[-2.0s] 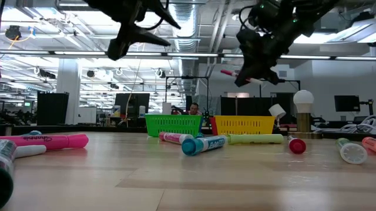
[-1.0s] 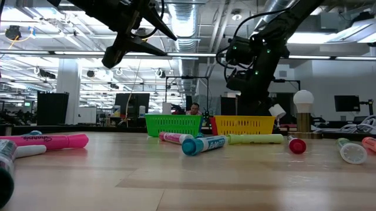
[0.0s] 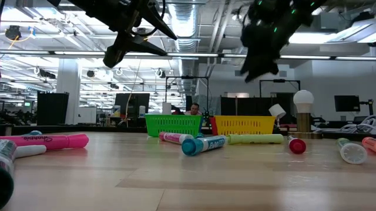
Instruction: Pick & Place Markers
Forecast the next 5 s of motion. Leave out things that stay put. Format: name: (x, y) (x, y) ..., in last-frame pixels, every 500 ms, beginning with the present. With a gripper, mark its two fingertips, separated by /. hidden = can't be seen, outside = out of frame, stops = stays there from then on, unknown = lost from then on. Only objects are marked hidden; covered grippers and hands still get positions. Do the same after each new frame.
robot's left gripper: (168, 53)/(176, 39) (166, 49)/(173, 33) (142, 12)/outside outside outside outside outside outside outside outside outside
robot's right gripper: (242, 75)/(245, 81) (262, 12)/(260, 25) outside/(268, 11) (286, 5)/(282, 16) outside outside/(318, 4) stops

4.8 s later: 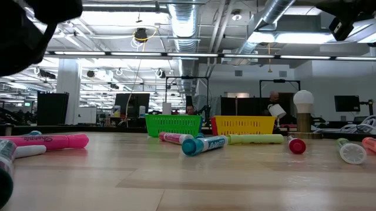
grey marker with dark cap: (16, 152) (16, 152) (16, 152) (16, 152) (20, 151) (24, 151) (25, 144) (41, 101) (121, 23) (175, 6) hidden
dark green dry-erase marker: (4, 170) (4, 170) (4, 170) (4, 170) (14, 172) (18, 173) (8, 170) (2, 162) (3, 167) (4, 168) (2, 162)
robot's left gripper: outside outside outside outside outside outside outside outside (123, 21)/(127, 17) (187, 9)/(189, 5) (196, 1)/outside
robot's right gripper: outside/(317, 5) outside/(315, 7) outside/(315, 7) outside/(315, 7) outside/(315, 7) outside/(315, 7) outside/(315, 7) (320, 0)/(316, 10) outside/(318, 8) outside/(284, 3) outside/(242, 12)

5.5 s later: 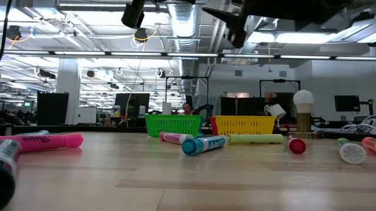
grey marker with dark cap: hidden hidden hidden hidden (210, 28) (224, 50) (243, 83) (244, 98) (239, 109) hidden hidden
dark green dry-erase marker: (5, 170) (1, 159) (5, 170) (3, 165) stops
robot's left gripper: outside outside outside outside outside outside outside (139, 2)/outside (124, 23)/(130, 3) (127, 31)/(134, 13) (127, 31)/(134, 12)
robot's right gripper: outside/(203, 8) outside outside outside outside/(188, 1) (213, 49)/(213, 50) (234, 79)/(234, 80) (236, 90)/(237, 90) (233, 116)/(234, 116) (232, 115)/(233, 116) (235, 109)/(235, 109)

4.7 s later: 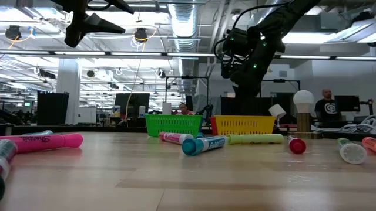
robot's left gripper: (127, 31)/(134, 13) (127, 30)/(133, 12) (127, 30)/(133, 12) (128, 29)/(133, 11) (128, 26)/(132, 5) (126, 32)/(130, 12) (119, 51)/(123, 33) (112, 46)/(112, 26) (108, 43)/(108, 21) stops
robot's right gripper: (233, 115)/(234, 115) (235, 90)/(235, 90) (258, 37)/(257, 40) (301, 7)/(297, 12) (340, 12)/(335, 18) (344, 26)/(339, 32) (329, 40)/(325, 45) (325, 75)/(321, 78) (297, 64)/(292, 68) (278, 70)/(270, 76) (272, 74)/(265, 79)

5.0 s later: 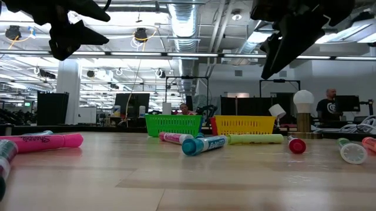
yellow highlighter: (255, 139) (255, 139) (255, 139) (255, 139) (252, 130) (248, 115) (211, 36) (199, 1) hidden hidden hidden
robot's left gripper: (109, 41)/(108, 20) (111, 39)/(111, 18) (114, 33)/(113, 10) (115, 32)/(115, 9) (116, 33)/(117, 11) (120, 21)/outside (129, 9)/outside (138, 2)/outside outside outside outside
robot's right gripper: (272, 74)/(265, 79) (272, 107)/(265, 107) (274, 121)/(265, 118) (278, 146)/(267, 142) (277, 147)/(271, 145) (267, 128)/(266, 128) (226, 54)/(225, 57) outside outside outside outside

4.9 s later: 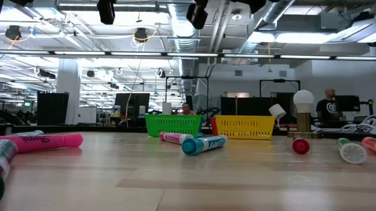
yellow highlighter: hidden hidden hidden hidden hidden hidden hidden (162, 7) (164, 39) (167, 71) (174, 89)
robot's left gripper: outside outside outside outside outside outside outside (173, 11)/(174, 6) (169, 44)/(169, 40) (178, 75)/(179, 73) (182, 92)/(183, 91)
robot's right gripper: outside outside outside outside outside outside outside/(180, 5) (188, 7)/(182, 25) (186, 18)/(184, 31) (191, 24)/(189, 35) (218, 25)/(217, 35)

